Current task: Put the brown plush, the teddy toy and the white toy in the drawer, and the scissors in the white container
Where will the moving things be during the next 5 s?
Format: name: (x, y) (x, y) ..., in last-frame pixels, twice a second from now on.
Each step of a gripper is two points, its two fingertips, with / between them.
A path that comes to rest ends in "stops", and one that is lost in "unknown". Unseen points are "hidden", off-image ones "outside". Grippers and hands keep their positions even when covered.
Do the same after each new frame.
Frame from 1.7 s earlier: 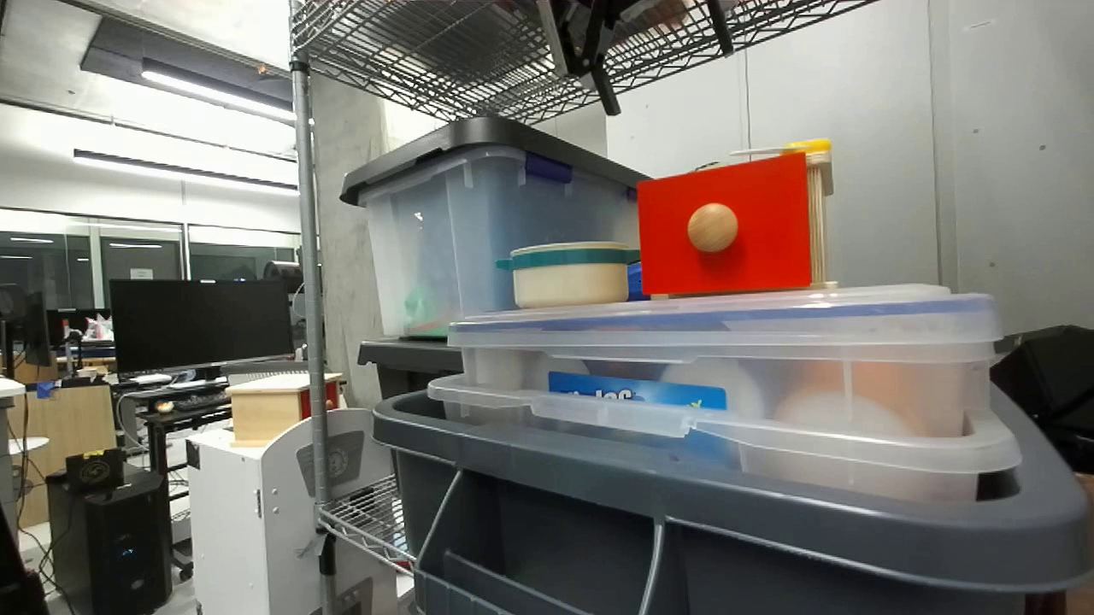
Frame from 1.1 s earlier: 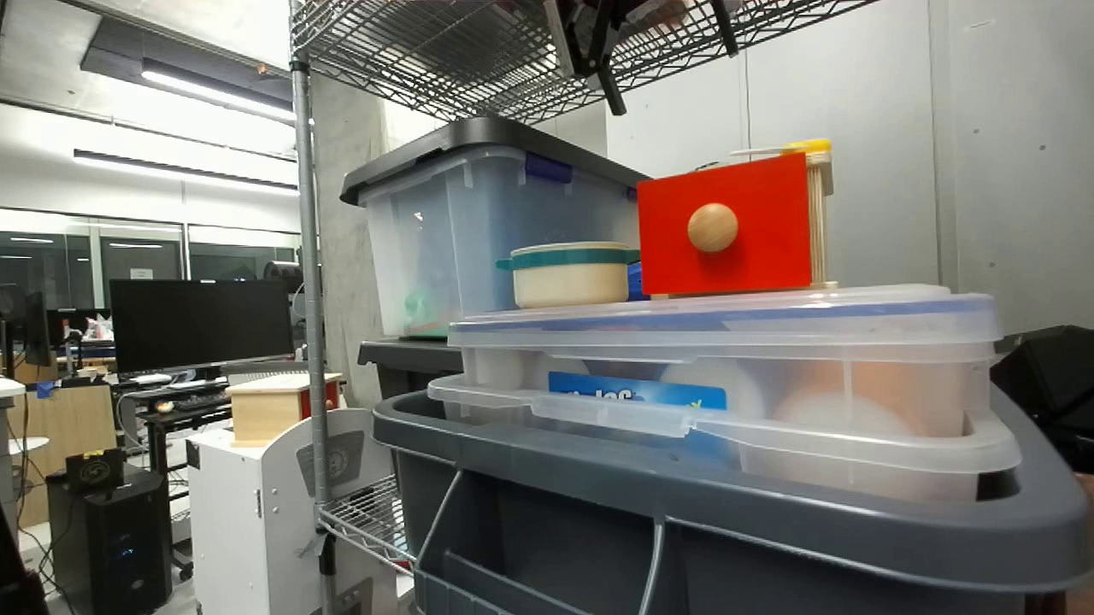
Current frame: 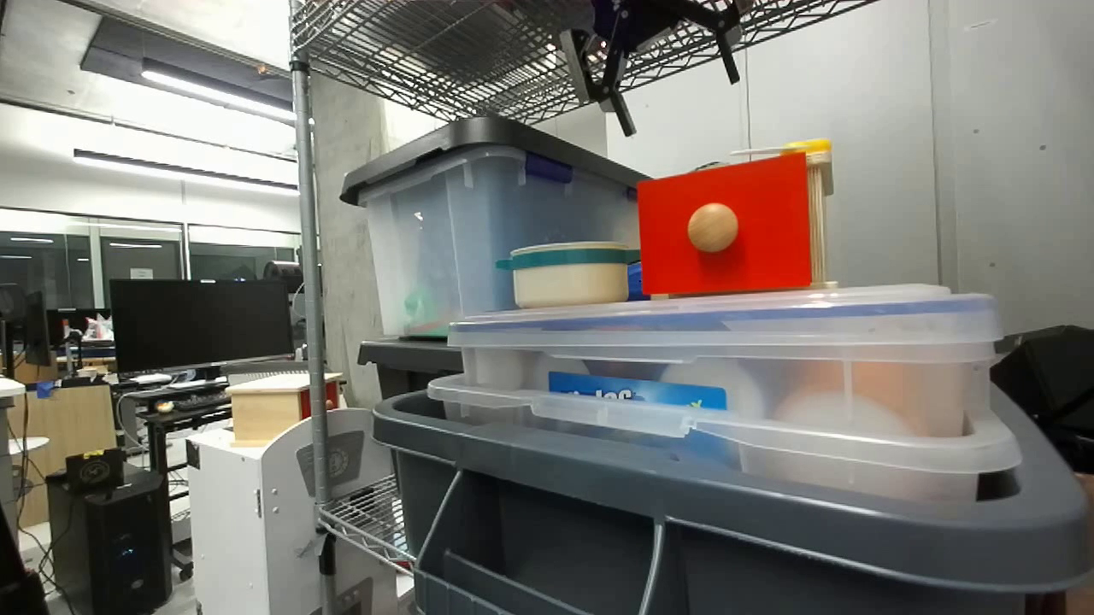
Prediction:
gripper: (731, 86)/(636, 134) (734, 102)/(645, 149) (737, 141)/(651, 184) (739, 159)/(654, 200) (739, 156)/(654, 198) (739, 151)/(654, 192) (740, 165)/(656, 203) (744, 171)/(661, 209) (744, 166)/(661, 204) (744, 164)/(661, 202) (743, 155)/(661, 194)

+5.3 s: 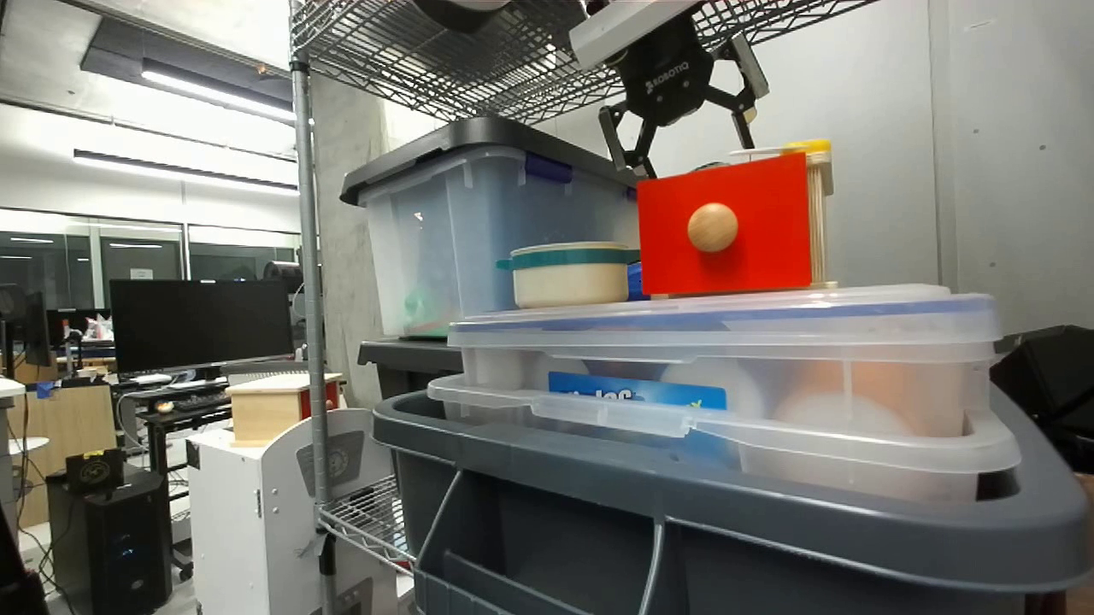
small white plush toy: (704, 179) (704, 181) (705, 181) (705, 181) (706, 181) (705, 179) (698, 171) (690, 162) (685, 163) stops
gripper: (744, 151)/(663, 191) (729, 168)/(675, 193) (703, 187)/(695, 190) (706, 186)/(702, 188) (711, 185)/(707, 186) (710, 181)/(706, 183) (696, 174)/(692, 176) (688, 164)/(684, 166) (684, 163)/(679, 166) (674, 162)/(669, 164) (672, 144)/(666, 147)

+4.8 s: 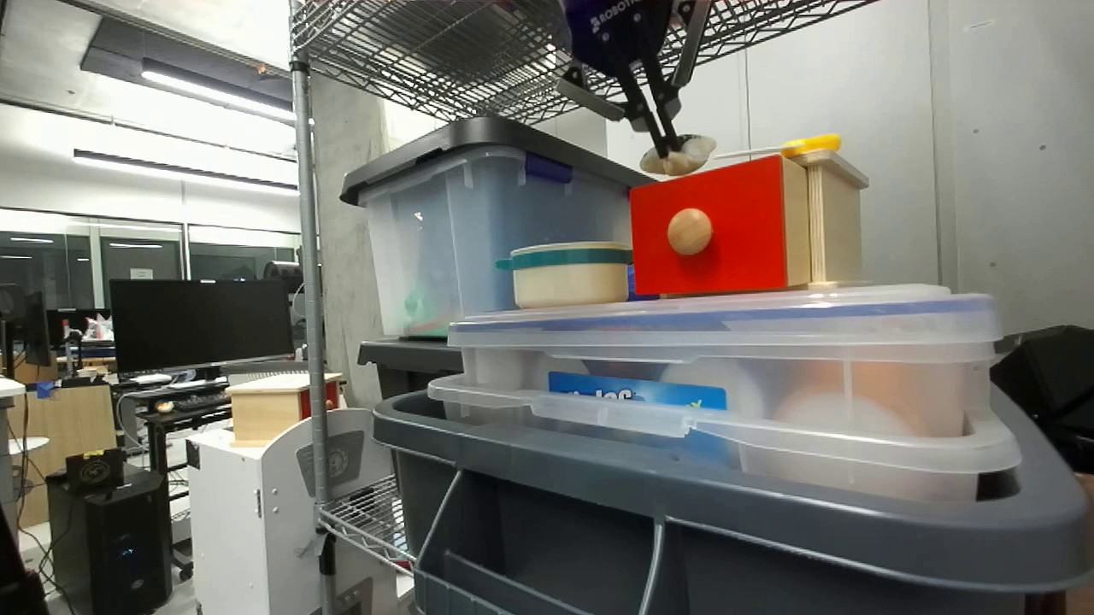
gripper: (673, 153)/(668, 156) (669, 140)/(663, 142) (677, 158)/(671, 161) (706, 145)/(662, 166) (734, 114)/(631, 163) (739, 97)/(630, 152) (759, 79)/(645, 138) (765, 82)/(650, 140) (770, 91)/(656, 146) (805, 93)/(685, 150) (809, 109)/(689, 163)

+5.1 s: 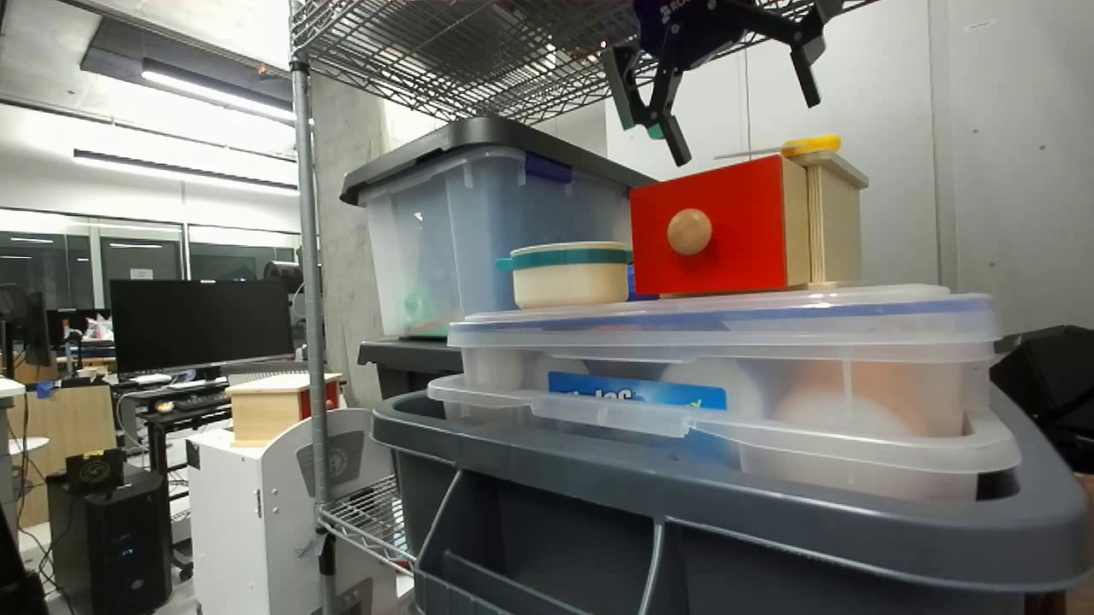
yellow-handled scissors: (791, 147) (791, 147) (791, 147) (791, 147) (791, 147) (791, 147) (791, 147) (791, 147) (791, 147) (784, 149) (768, 149)
gripper: (809, 109)/(689, 163) (813, 113)/(693, 166) (817, 124)/(696, 173) (814, 142)/(696, 185) (815, 122)/(699, 167) (815, 119)/(699, 163) (819, 120)/(702, 164) (825, 125)/(707, 169) (815, 143)/(718, 177) (799, 155)/(735, 177) (787, 160)/(751, 172)

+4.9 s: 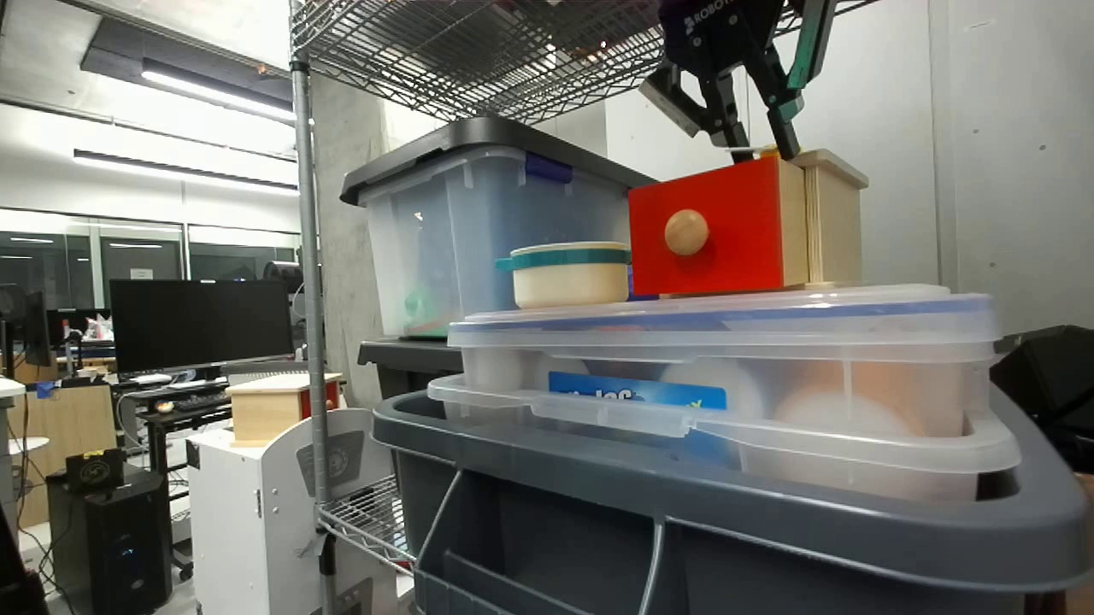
yellow-handled scissors: (768, 152) (768, 142) (753, 140) (730, 143) (687, 144) (651, 151) (623, 166) (597, 188) (586, 204) (586, 213) (587, 225)
gripper: (787, 160)/(750, 173) (789, 151)/(752, 163) (783, 145)/(747, 158) (747, 152)/(715, 164) (706, 148)/(677, 159) (661, 157)/(635, 167) (635, 169)/(611, 177) (601, 200)/(578, 206) (596, 210)/(573, 216) (594, 222)/(571, 228) (596, 233)/(573, 238)

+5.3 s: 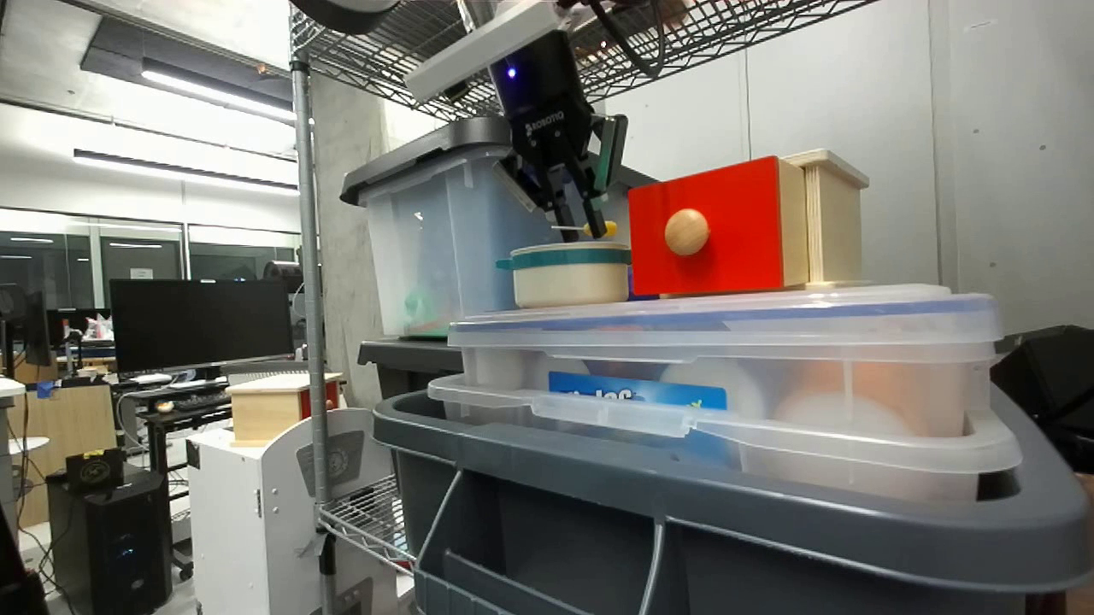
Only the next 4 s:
yellow-handled scissors: (588, 227) (578, 258) stops
gripper: (597, 236)/(574, 242) (617, 225)/(558, 240) (630, 209)/(553, 229) (622, 199)/(545, 221) (584, 187)/(506, 212) (536, 142)/(456, 180) (454, 98)/(378, 156) (399, 35)/(331, 107) (387, 20)/(319, 97)

